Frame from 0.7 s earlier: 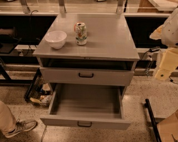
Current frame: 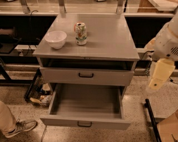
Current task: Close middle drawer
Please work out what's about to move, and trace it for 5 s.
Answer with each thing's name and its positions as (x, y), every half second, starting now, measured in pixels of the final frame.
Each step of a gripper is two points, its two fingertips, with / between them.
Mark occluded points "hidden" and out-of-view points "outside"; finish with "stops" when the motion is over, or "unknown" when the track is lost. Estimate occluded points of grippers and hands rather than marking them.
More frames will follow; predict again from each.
gray drawer with black handle: (86, 106) (86, 106) (86, 106) (86, 106) (86, 106) (86, 106) (86, 106) (86, 106) (86, 104) (87, 101) (87, 98)
robot gripper: (149, 91)/(145, 48) (135, 111)/(132, 72) (120, 131)/(120, 96) (119, 133)/(119, 99) (115, 138)/(117, 109) (109, 140)/(112, 120) (107, 139)/(109, 126) (110, 137)/(110, 130) (111, 134)/(110, 130) (111, 131)/(110, 127) (111, 127)/(110, 124)

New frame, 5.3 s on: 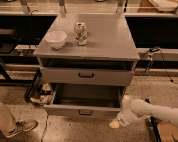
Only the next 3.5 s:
gray drawer with black handle: (87, 98) (87, 97) (87, 95) (87, 93) (87, 91) (87, 89) (87, 88) (87, 88)
robot gripper: (111, 127)/(110, 124) (109, 122)/(108, 119) (107, 116)/(105, 113) (104, 111)/(103, 109) (103, 107)/(102, 105) (103, 104)/(102, 102) (105, 103)/(104, 100) (106, 101)/(105, 99)

